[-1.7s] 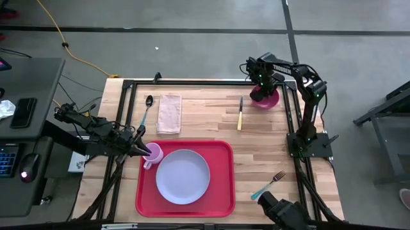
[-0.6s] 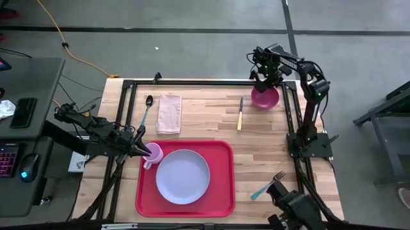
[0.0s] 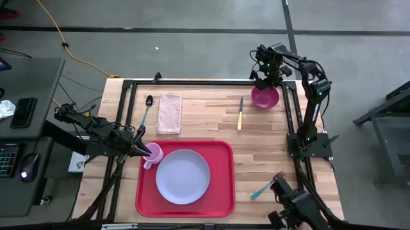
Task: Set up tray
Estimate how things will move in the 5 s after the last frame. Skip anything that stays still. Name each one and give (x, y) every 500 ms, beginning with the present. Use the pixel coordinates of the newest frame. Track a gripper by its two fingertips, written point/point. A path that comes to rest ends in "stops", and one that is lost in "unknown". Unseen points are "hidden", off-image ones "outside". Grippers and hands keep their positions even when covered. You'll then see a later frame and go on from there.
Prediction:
magenta bowl: (265, 96) (264, 96) (263, 96) (263, 96) (262, 96) (262, 92) (257, 99) (245, 115) (235, 126) (228, 138) (216, 147)
robot's right gripper: (272, 90)/(275, 89) (274, 93)/(277, 92) (273, 92)/(276, 91) (275, 95)/(276, 94) (275, 93)/(275, 93) (275, 89)/(275, 89) (269, 96)/(269, 96) (256, 109)/(256, 109) (246, 122)/(246, 122) (241, 132)/(241, 132) (229, 142)/(229, 142)

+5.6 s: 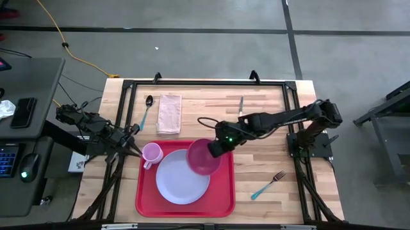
magenta bowl: (204, 157) (193, 162) (188, 167) (185, 171) (183, 175) (182, 176) (183, 174) stops
robot's right gripper: (215, 151)/(215, 151) (206, 153)/(206, 153) (199, 157)/(199, 157) (197, 162)/(197, 162) (194, 165)/(194, 165) (192, 165)/(192, 165) (193, 164)/(193, 164) stops

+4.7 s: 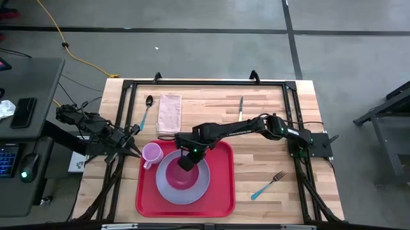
robot's left gripper: (142, 155)/(140, 158) (142, 155)/(140, 158) (142, 155)/(140, 158) (143, 154)/(140, 157) (143, 152)/(141, 156) (144, 148)/(142, 151) stops
robot's right gripper: (193, 163)/(194, 163) (193, 163)/(194, 162) (192, 160)/(194, 159) (190, 157)/(191, 156) (192, 135)/(194, 133) (194, 122)/(195, 120) (211, 115)/(212, 113) (222, 114)/(224, 112) (226, 113)/(228, 111) (229, 115)/(230, 113) (245, 120)/(246, 119)

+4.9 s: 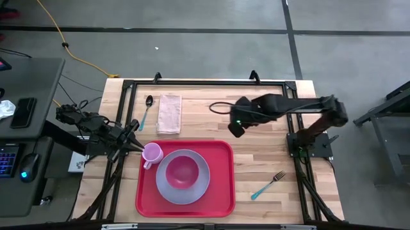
robot's left gripper: (145, 148)/(143, 152) (145, 147)/(143, 151) (145, 147)/(143, 151) (145, 147)/(143, 151) (145, 147)/(143, 151) (145, 147)/(143, 151) (145, 147)/(143, 151) (145, 147)/(143, 151) (146, 146)/(144, 150) (151, 125)/(151, 128) (156, 120)/(157, 123)
robot's right gripper: (242, 119)/(244, 117) (251, 130)/(253, 129) (255, 143)/(256, 141) (255, 148)/(256, 147) (255, 149)/(257, 148) (260, 162)/(261, 161) (259, 163)/(261, 163) (241, 153)/(242, 152) (227, 145)/(228, 145) (224, 138)/(225, 137) (222, 129)/(223, 129)

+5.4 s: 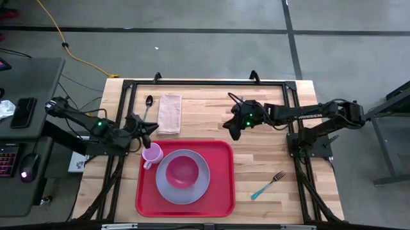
robot's left gripper: (157, 123)/(159, 126) (159, 121)/(161, 123) (166, 118)/(168, 119) (173, 108)/(174, 109) (171, 111)/(173, 112) (163, 112)/(166, 113) (164, 111)/(166, 112) (161, 111)/(166, 114) (158, 110)/(166, 113) (157, 114)/(166, 116) (159, 116)/(168, 119)

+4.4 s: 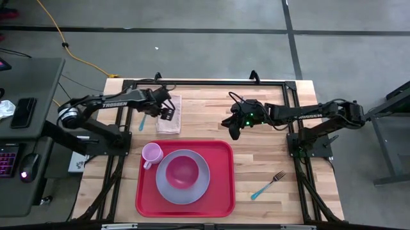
pale pink napkin: (169, 114) (169, 114) (170, 114) (171, 112) (172, 112) (178, 107) (183, 100) (189, 100) (192, 102) (194, 104) (202, 106)
robot's left gripper: (157, 113)/(166, 116) (159, 115)/(168, 118) (159, 118)/(168, 120) (167, 118)/(168, 118) (168, 117)/(169, 117) (176, 108)/(176, 108) (179, 98)/(179, 98) (184, 97)/(184, 97) (189, 98)/(189, 98) (188, 98)/(188, 98) (199, 101)/(199, 102)
robot's right gripper: (221, 124)/(221, 122) (221, 124)/(221, 123) (221, 125)/(221, 124) (221, 125)/(221, 124) (221, 125)/(221, 124) (220, 125)/(221, 123) (218, 123)/(218, 121) (217, 112)/(217, 111) (217, 104)/(217, 103) (218, 100)/(218, 99) (219, 101)/(218, 100)

